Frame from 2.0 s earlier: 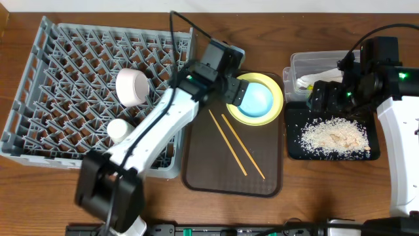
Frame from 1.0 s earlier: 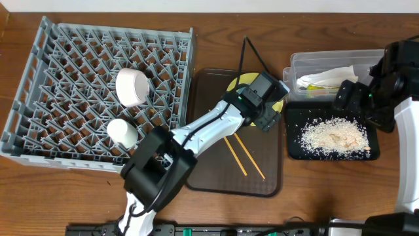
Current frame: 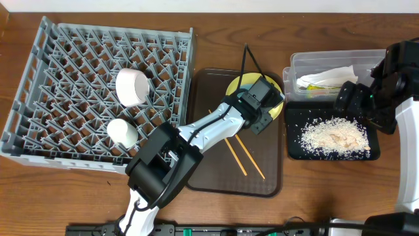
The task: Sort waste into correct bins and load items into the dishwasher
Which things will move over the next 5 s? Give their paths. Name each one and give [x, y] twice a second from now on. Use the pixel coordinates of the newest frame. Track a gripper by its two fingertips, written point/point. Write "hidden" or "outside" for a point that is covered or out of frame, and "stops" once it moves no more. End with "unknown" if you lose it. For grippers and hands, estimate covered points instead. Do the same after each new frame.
light blue bowl: [254, 99] [240, 78] [204, 55] [177, 36] [169, 42] [159, 49] [155, 57] stops
robot's left gripper: [260, 112]/[263, 117] [263, 99]/[263, 100] [215, 53]/[216, 54] [182, 37]/[183, 37] [167, 25]/[167, 25] [154, 32]/[154, 31] [133, 41]/[137, 29] [112, 41]/[118, 29] [146, 71]/[169, 63] [197, 115]/[224, 119] [208, 135]/[235, 134]

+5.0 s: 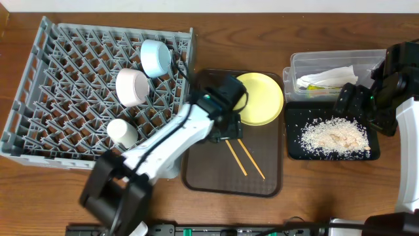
wooden chopstick: [228, 142] [228, 142] [224, 146] [221, 146] [200, 105] [178, 97] [178, 97] [179, 97] [179, 97] hidden hidden
wooden chopstick: [243, 146] [243, 146] [243, 146] [243, 146] [243, 146] [243, 146] [243, 146] [243, 146] [238, 149] [220, 138] [194, 117]
robot's left gripper: [208, 135]/[235, 134] [208, 147]/[233, 145] [217, 146]/[226, 146] [219, 145]/[221, 144] [197, 98]/[199, 98] [173, 91]/[175, 91] [174, 93]/[187, 96] [224, 127]/[239, 128] [235, 144]/[246, 145] [225, 139]/[226, 139] [197, 99]/[199, 99]

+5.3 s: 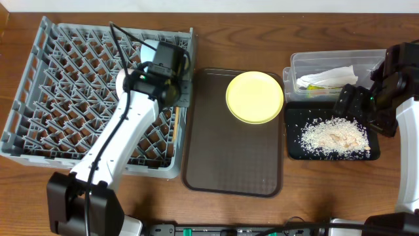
yellow plate: [255, 98] [255, 98] [255, 98] [255, 98] [251, 101] [240, 105] [227, 97] [198, 76] [180, 64] [184, 73] [182, 79]
wooden chopstick: [178, 105] [172, 114] [170, 117] stops
robot's left gripper: [177, 93]/[179, 94] [170, 94]/[179, 95] [186, 75]/[206, 82] [244, 101]/[255, 118] [249, 120]/[256, 133] [248, 131]/[249, 132] [248, 121]/[248, 122] [218, 73]/[219, 74] [194, 58]/[195, 58] [199, 60]/[200, 60] [173, 60]/[193, 60]

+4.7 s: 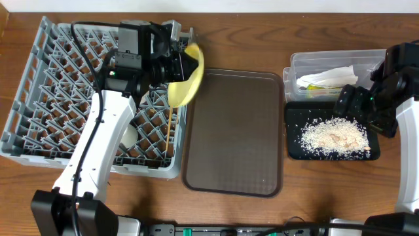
robot's left gripper: [192, 62]/[197, 62] [166, 57]/[187, 56] [147, 91]/[173, 94] [120, 114]/[151, 114] [116, 140]/[149, 143] [116, 140]/[149, 144] stops
robot's right gripper: [336, 109]/[370, 127] [336, 109]/[370, 126] [317, 72]/[352, 79] [307, 91]/[343, 93] [320, 131]/[360, 132] [317, 161]/[356, 162] [317, 161]/[356, 162] [320, 146]/[361, 145] [318, 129]/[361, 125] [308, 131]/[348, 127] [304, 137]/[341, 132]

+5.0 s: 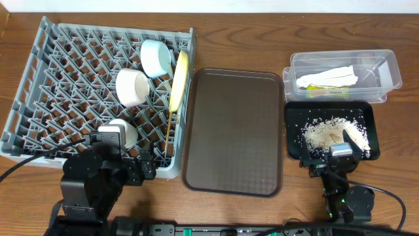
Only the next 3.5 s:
robot's left gripper: [113, 140]/[152, 144] [113, 140]/[152, 144] [113, 141]/[152, 145] [110, 141]/[146, 141] [110, 132]/[146, 131] [109, 135]/[144, 133] stops

